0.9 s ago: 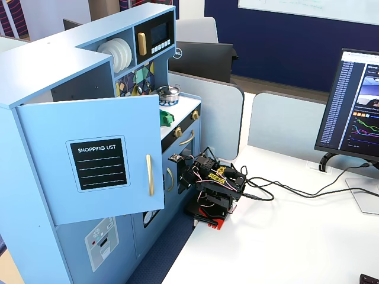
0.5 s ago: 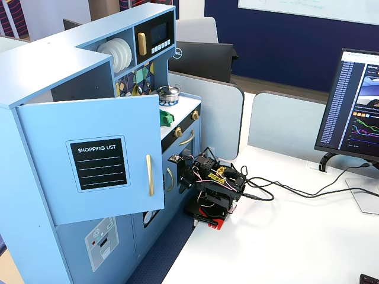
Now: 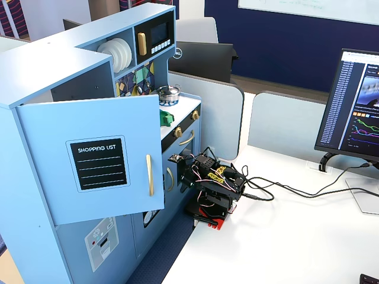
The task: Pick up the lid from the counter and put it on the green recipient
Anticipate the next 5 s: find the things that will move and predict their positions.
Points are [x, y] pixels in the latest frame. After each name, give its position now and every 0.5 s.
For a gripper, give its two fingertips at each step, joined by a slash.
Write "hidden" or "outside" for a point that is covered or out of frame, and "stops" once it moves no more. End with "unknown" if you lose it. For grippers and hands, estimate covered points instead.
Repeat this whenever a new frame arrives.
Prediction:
green toy pan: [159, 117] [159, 117] [159, 117] [159, 117] [159, 117] [159, 117] [156, 116] [156, 92] [141, 92] hidden hidden
black robot gripper: [179, 192]/[181, 191] [174, 135]/[177, 131] [167, 128]/[173, 124] [160, 121]/[169, 117] [160, 122]/[168, 117] [158, 122]/[165, 116] [158, 117]/[161, 115] [160, 94]/[166, 92] [147, 94]/[152, 91] [141, 103]/[145, 101] [137, 108]/[142, 106]

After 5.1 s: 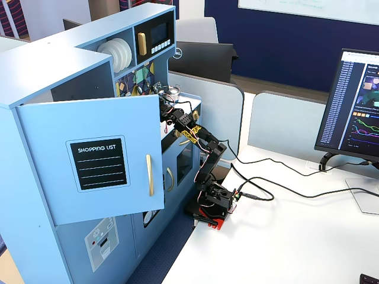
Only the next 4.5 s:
black robot gripper: [137, 109]/[141, 106] [135, 110]/[140, 107] [134, 112]/[140, 108] [136, 112]/[143, 106] [143, 114]/[150, 109] [152, 143]/[158, 139] [161, 173]/[165, 170] [168, 191]/[171, 189] [174, 191]/[176, 189] [179, 191]/[181, 190]

